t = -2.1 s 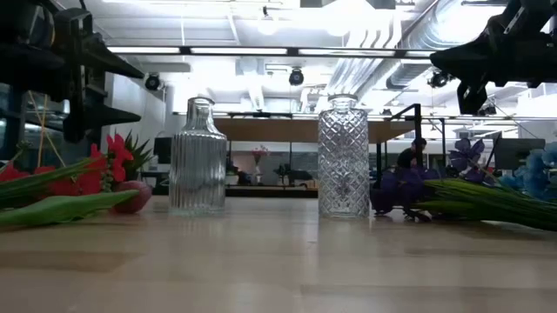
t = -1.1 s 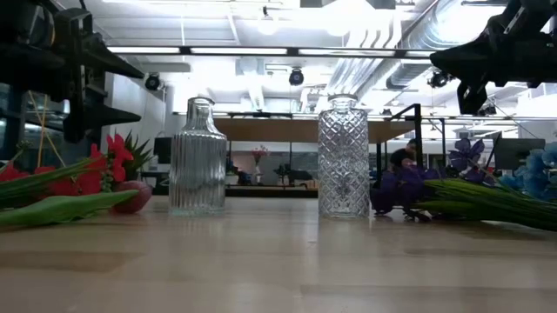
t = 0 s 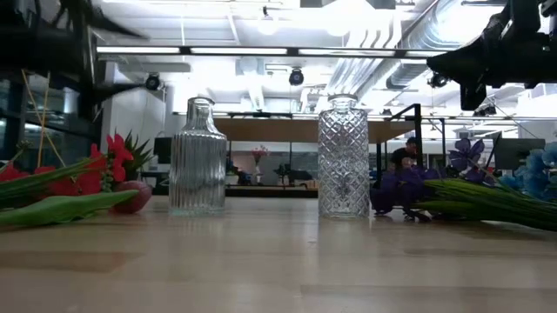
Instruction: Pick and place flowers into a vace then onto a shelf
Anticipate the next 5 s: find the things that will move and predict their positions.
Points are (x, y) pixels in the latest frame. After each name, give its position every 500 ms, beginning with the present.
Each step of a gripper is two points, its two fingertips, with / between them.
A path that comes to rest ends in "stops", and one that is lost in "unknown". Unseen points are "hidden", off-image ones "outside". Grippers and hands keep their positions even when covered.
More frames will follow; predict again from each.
robot's left gripper: (151, 78)/(148, 29) (141, 3)/outside outside outside outside outside outside outside outside outside outside
robot's right gripper: (427, 60)/(427, 61) (444, 9)/(443, 10) outside outside outside outside outside outside stops

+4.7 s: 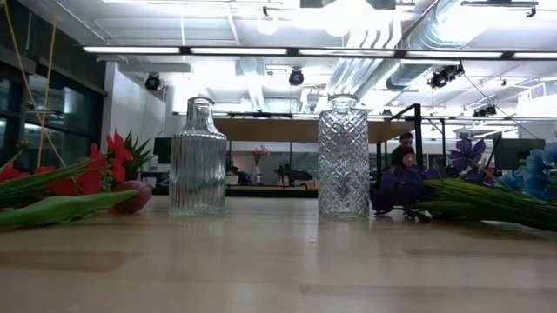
red flower stem: hidden hidden hidden hidden hidden hidden (4, 167) (17, 92) (94, 32) hidden hidden

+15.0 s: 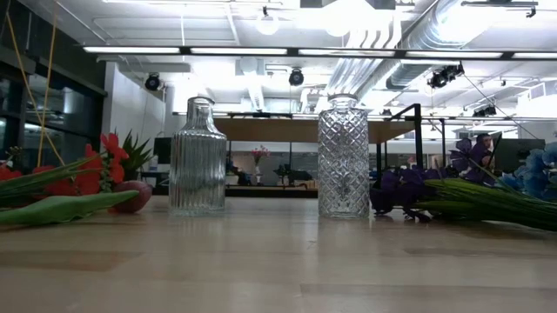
robot's left gripper: outside outside outside outside outside outside outside (277, 29)/(289, 9) outside outside outside

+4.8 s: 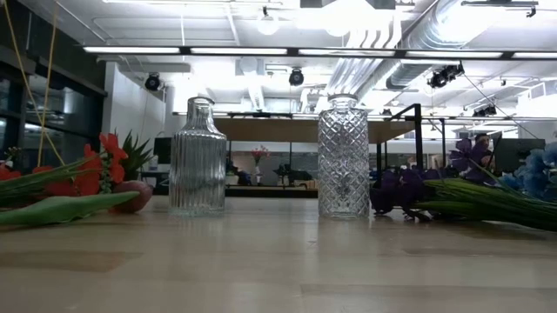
red flower stem: hidden hidden hidden hidden hidden hidden (346, 19) (340, 27) (332, 38) (330, 44) (329, 47)
robot's right gripper: outside outside outside outside outside outside outside outside outside (317, 5)/(317, 5) (318, 17)/(318, 18)

